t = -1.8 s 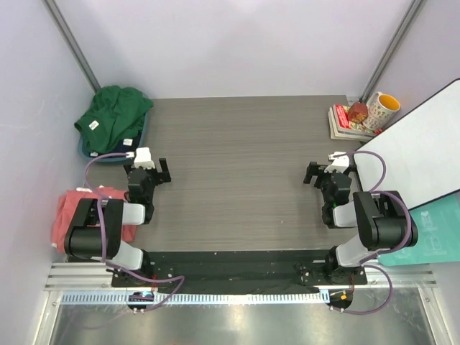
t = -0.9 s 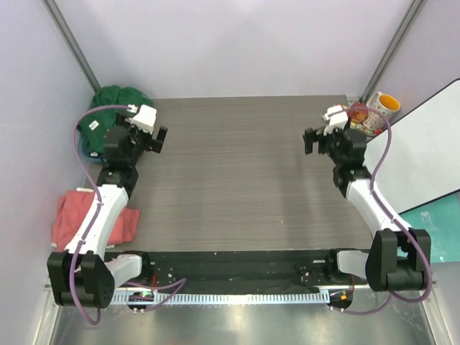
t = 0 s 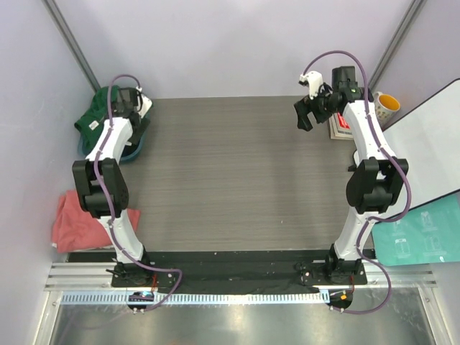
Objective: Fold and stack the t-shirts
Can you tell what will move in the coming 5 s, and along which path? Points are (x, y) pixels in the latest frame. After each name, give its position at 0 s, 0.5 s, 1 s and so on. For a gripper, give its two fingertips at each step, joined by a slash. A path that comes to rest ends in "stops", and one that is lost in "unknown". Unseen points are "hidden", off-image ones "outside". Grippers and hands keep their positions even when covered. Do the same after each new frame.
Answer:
green t-shirt: (114, 117) (114, 117) (114, 117) (114, 117) (135, 120) (174, 124) (212, 129) (236, 140) (241, 147) stops
robot's left gripper: (107, 125)/(128, 138) (113, 125)/(133, 136) (114, 120)/(131, 129) (122, 123)/(123, 123) (121, 108)/(122, 108) (166, 80)/(166, 80) (222, 67)/(222, 68) (238, 81)/(258, 88) (164, 99)/(185, 113) (164, 112)/(184, 128) (163, 126)/(179, 142)
robot's right gripper: (298, 127)/(315, 113) (296, 128)/(312, 114) (294, 130)/(310, 116) (292, 131)/(307, 117) (289, 133)/(304, 118) (285, 126)/(302, 112) (269, 89)/(285, 79) (282, 94)/(304, 83) (249, 160)/(258, 143) (248, 160)/(256, 146) (253, 162)/(253, 162)

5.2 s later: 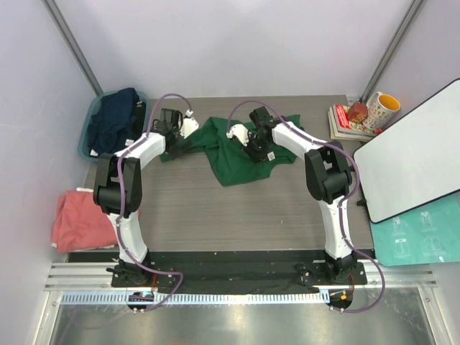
green t-shirt: (241, 147) (241, 147) (241, 146) (242, 145) (242, 143) (242, 133) (252, 139) stops
robot's left gripper: (157, 135)/(172, 152) (153, 149)/(167, 167) (157, 151)/(169, 168) (166, 159)/(166, 159) (165, 143)/(165, 143) (164, 108)/(164, 108) (165, 131)/(166, 131) (174, 135)/(174, 135) (175, 133)/(175, 133) (176, 134)/(176, 134) (175, 138)/(175, 138)
robot's right gripper: (255, 161)/(255, 161) (257, 159)/(257, 159) (256, 153)/(256, 153) (256, 152)/(256, 152) (260, 144)/(260, 144) (285, 103)/(285, 103) (299, 117)/(307, 101) (272, 158)/(276, 143) (277, 189)/(280, 175) (273, 183)/(276, 170) (276, 174)/(276, 174)

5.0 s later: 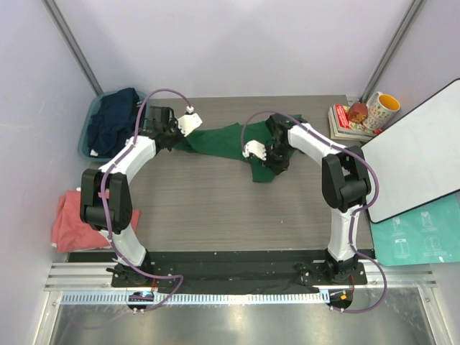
green t-shirt: (252, 142) (249, 142) (244, 137) stops
robot's right gripper: (276, 173)/(276, 173) (277, 150)/(277, 150) (273, 122)/(278, 114) (273, 129)/(281, 116) (255, 155)/(260, 144) (258, 148)/(264, 138) (264, 137)/(268, 130) (267, 137)/(271, 129) (273, 131)/(277, 125) (272, 131)/(272, 131) (268, 126)/(272, 118)

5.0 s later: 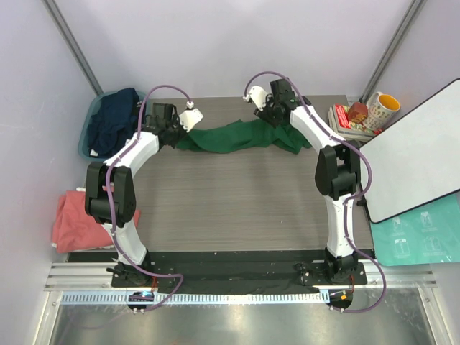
green t-shirt: (244, 135) (244, 135) (243, 135) (243, 135) (243, 134) (244, 133) (250, 129) (254, 134) (252, 143) stops
robot's left gripper: (179, 137)/(179, 137) (179, 137)/(179, 137) (180, 137)/(180, 137) (180, 137)/(181, 138) (181, 136)/(181, 137) (181, 136)/(181, 137) (174, 131)/(175, 131) (163, 135)/(163, 135) (160, 139)/(160, 139) stops
robot's right gripper: (268, 123)/(272, 116) (267, 146)/(271, 137) (267, 143)/(271, 135) (269, 140)/(269, 140) (270, 134)/(270, 134) (269, 131)/(269, 131) (274, 110)/(274, 110) (288, 134)/(288, 134) (291, 143)/(291, 143) (282, 158)/(283, 149) (264, 162)/(266, 154)

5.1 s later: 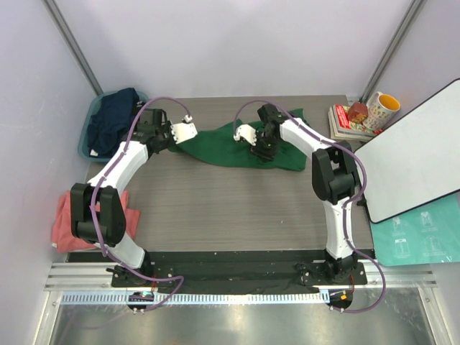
green t-shirt: (249, 144) (249, 144) (249, 144) (249, 144) (249, 143) (247, 128) (255, 98) (265, 94) (264, 111) (259, 97) (253, 48)
robot's left gripper: (164, 139)/(164, 140) (164, 140)/(164, 140) (165, 140)/(165, 140) (166, 139)/(167, 140) (167, 140)/(167, 140) (165, 125)/(166, 125) (157, 56)/(157, 56) (159, 63)/(159, 63) (153, 31)/(154, 32) (164, 15)/(165, 16) (131, 4)/(132, 4)
robot's right gripper: (264, 161)/(265, 154) (261, 159)/(262, 152) (260, 163)/(261, 156) (262, 164)/(262, 161) (264, 160)/(264, 160) (290, 98)/(290, 98) (348, 24)/(348, 24) (368, 37)/(368, 37) (392, 4)/(392, 4) outside outside

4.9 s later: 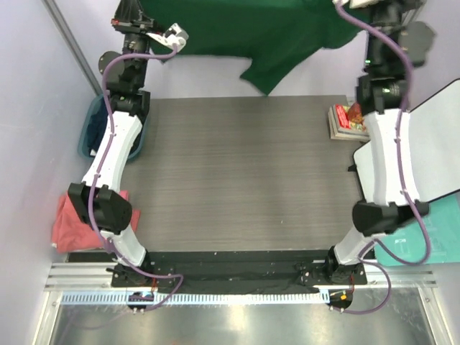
green t-shirt: (255, 25) (250, 101) (243, 144) (241, 149) (240, 154) (240, 160) stops
robot's left gripper: outside (161, 115)/(161, 115) (171, 164)/(170, 165) (167, 189)/(167, 189) (160, 199)/(160, 199) (165, 171)/(158, 192) (164, 133)/(164, 133) (170, 118)/(170, 118) (179, 135)/(180, 135) (174, 134)/(174, 135) (169, 135)/(170, 135)
robot's right gripper: outside (323, 104)/(323, 104) (313, 163)/(313, 163) (312, 179)/(312, 179) (314, 195)/(314, 195) (314, 199)/(311, 179) (300, 143)/(300, 143) (298, 145)/(298, 145) (299, 157)/(299, 157) (303, 165)/(303, 165) (309, 172)/(309, 172)

